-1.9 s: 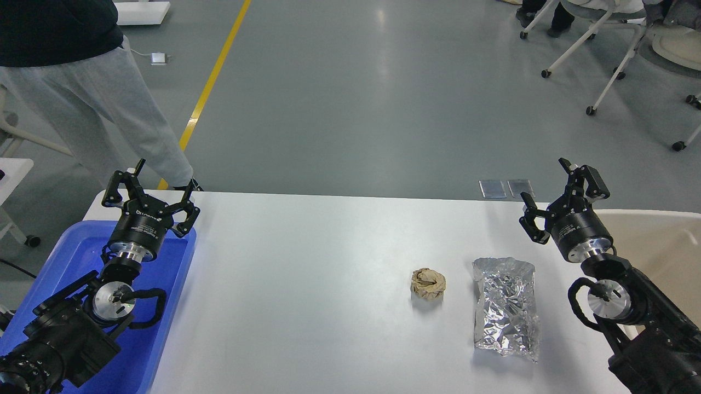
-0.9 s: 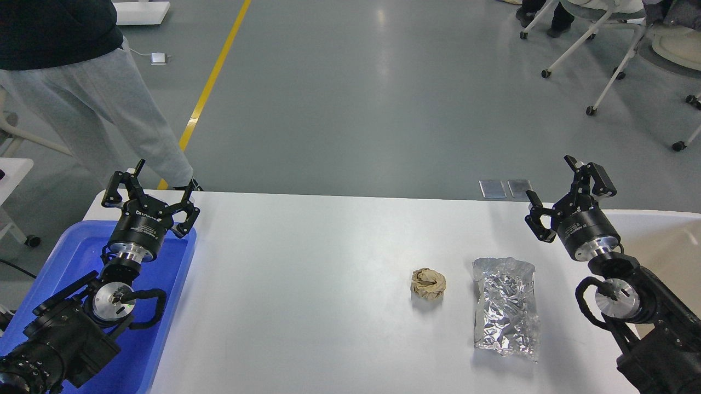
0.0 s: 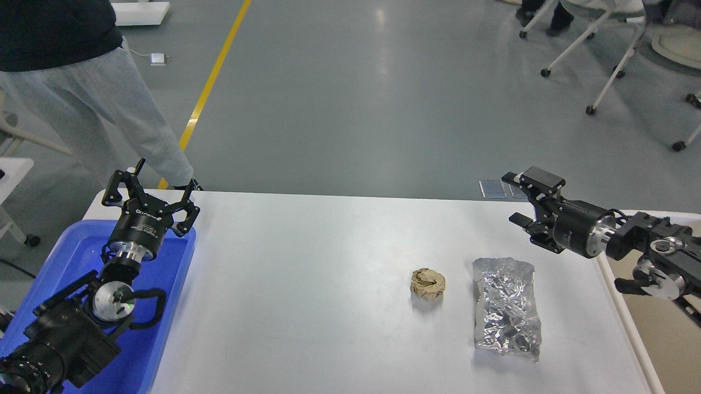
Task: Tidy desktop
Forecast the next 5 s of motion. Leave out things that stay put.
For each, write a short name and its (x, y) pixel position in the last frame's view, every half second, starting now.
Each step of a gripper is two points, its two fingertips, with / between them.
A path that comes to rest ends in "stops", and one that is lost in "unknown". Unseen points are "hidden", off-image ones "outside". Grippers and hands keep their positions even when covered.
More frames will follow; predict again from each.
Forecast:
crumpled silver foil bag: (506, 308) (506, 308) (506, 308) (506, 308) (506, 308) (507, 308) (507, 309) (527, 257) (562, 214) (594, 203) (635, 198)
robot's right gripper: (514, 161)/(513, 199) (488, 207)/(516, 225) (501, 271)/(538, 271) (517, 296)/(555, 297) (511, 308)/(546, 309) (519, 314)/(519, 314) (523, 314)/(523, 314) (535, 272)/(535, 272) (573, 199)/(573, 199) (602, 193)/(602, 193) (642, 210)/(642, 210)

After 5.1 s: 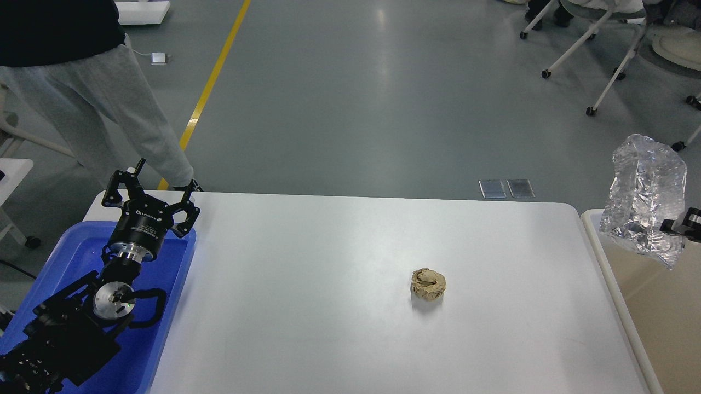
crumpled silver foil bag: (645, 198) (690, 224) (683, 266) (685, 288) hidden hidden hidden hidden hidden hidden hidden
robot's right gripper: (651, 212)/(651, 212) outside outside outside outside outside outside outside outside (673, 186)/(633, 217) (609, 176)/(568, 203)

